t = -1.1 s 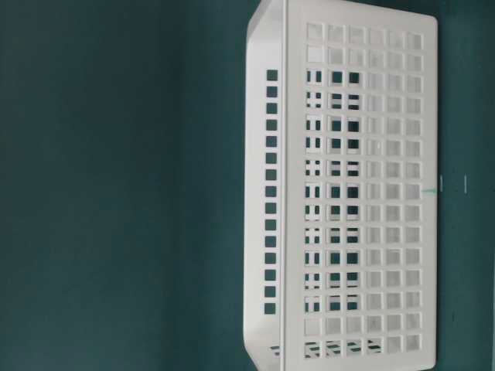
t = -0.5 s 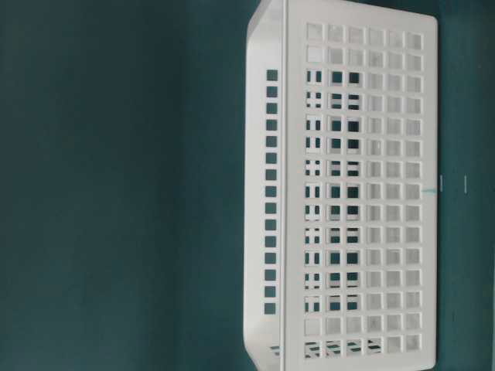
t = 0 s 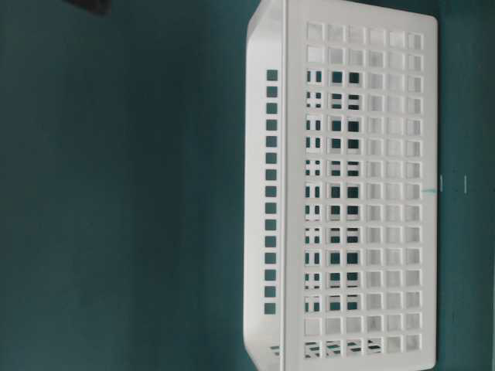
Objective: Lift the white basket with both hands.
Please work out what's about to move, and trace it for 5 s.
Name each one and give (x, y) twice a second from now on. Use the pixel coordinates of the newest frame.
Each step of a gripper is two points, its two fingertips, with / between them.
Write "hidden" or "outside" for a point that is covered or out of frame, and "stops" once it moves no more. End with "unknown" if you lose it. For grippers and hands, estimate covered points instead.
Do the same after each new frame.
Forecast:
white plastic basket: (339, 188) (339, 188) (339, 188) (339, 188) (339, 188) (339, 188) (339, 188) (339, 188) (339, 186) (339, 183) (321, 191)
left gripper: outside outside outside (171, 344)/(171, 349) (196, 344)/(196, 355) (253, 337)/(248, 368) (296, 320)/(283, 369) (314, 310)/(298, 369) (326, 320)/(315, 363) (332, 343)/(331, 349) (312, 353)/(311, 359)
right gripper: outside (184, 0)/(184, 0) (192, 11)/(192, 10) (204, 30)/(204, 26) (213, 45)/(212, 22) (243, 58)/(239, 0) (289, 68)/(284, 0) (309, 71)/(309, 0) (327, 56)/(327, 8) (341, 28)/(340, 23) (321, 36)/(320, 30)

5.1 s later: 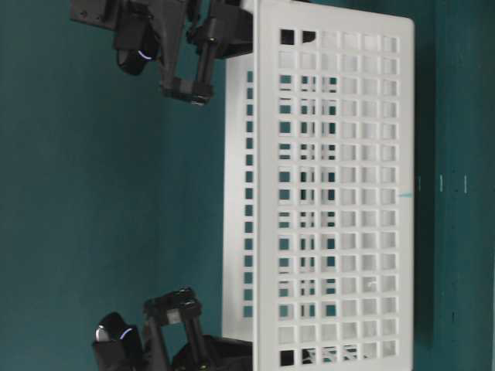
white plastic basket: (317, 192) (312, 191) (339, 192) (365, 192) (391, 189) (411, 189) (411, 193) (412, 194) (413, 196) stops
left gripper: (309, 355)/(307, 361) (304, 355)/(302, 361) (328, 366)/(326, 368) (350, 369)/(348, 369) (374, 369)/(373, 369) (396, 369)/(394, 369) (398, 369)/(396, 369) (398, 369)/(394, 369) (397, 360)/(383, 369) (393, 344)/(371, 369) outside
right gripper: (317, 37)/(316, 32) (309, 33)/(309, 28) (328, 15)/(327, 11) (348, 1)/(347, 0) (374, 0)/(374, 0) (400, 0)/(399, 0) (402, 0)/(401, 0) (402, 0)/(401, 0) (403, 13)/(401, 0) (402, 33)/(398, 0) outside

